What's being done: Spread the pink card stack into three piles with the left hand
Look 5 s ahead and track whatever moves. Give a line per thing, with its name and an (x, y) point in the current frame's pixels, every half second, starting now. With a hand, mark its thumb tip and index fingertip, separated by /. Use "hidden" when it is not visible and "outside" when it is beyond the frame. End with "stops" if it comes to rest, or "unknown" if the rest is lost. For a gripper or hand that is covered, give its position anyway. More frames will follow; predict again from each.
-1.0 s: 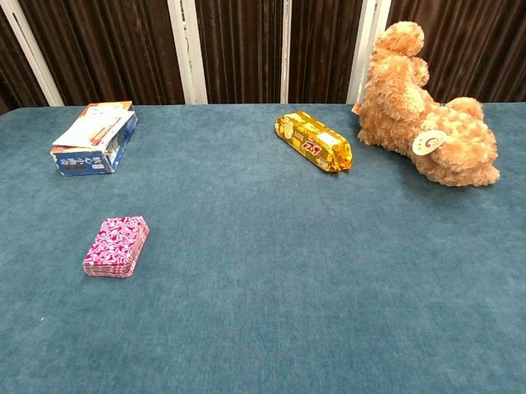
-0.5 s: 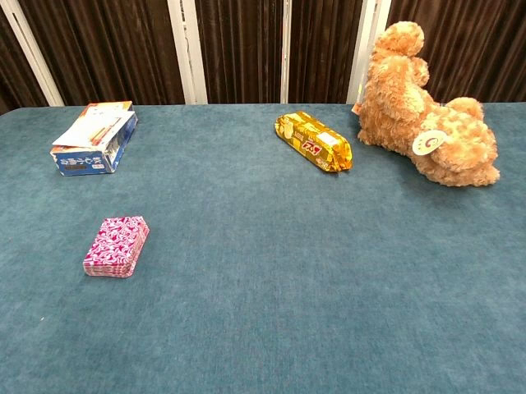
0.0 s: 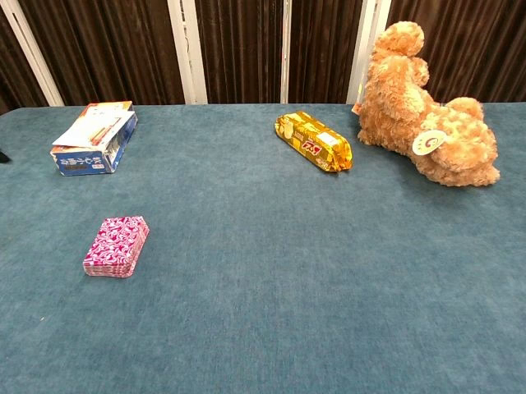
pink card stack: (116, 243) (116, 243) (117, 243) (122, 240) (72, 213) (46, 245) (42, 255) stops
left robot hand: (0, 234)/(9, 161) (71, 281)/(116, 204) (99, 276)/(132, 213) (110, 268)/(137, 215) (61, 244)/(90, 186) (31, 273)/(67, 218) (18, 283)/(61, 216) (12, 284)/(55, 226) (20, 281)/(65, 211) (60, 262)/(99, 191) (98, 273)/(134, 214)

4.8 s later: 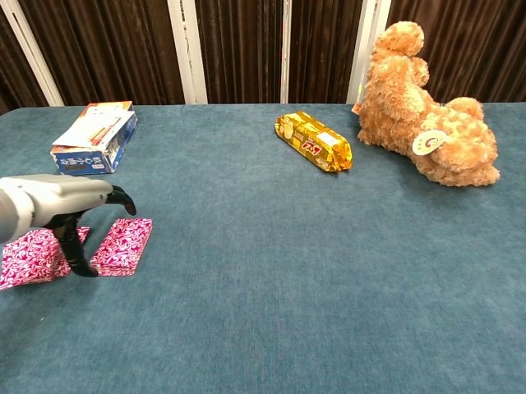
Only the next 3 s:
pink card stack: (122, 245) (122, 245) (124, 245) (134, 238) (167, 241) (182, 249) (182, 252)
left robot hand: (97, 274)/(134, 214) (100, 272)/(135, 213) (109, 273)/(136, 221) (120, 264)/(147, 212) (150, 268)/(179, 215) (164, 274)/(197, 206) (107, 246)/(144, 153)

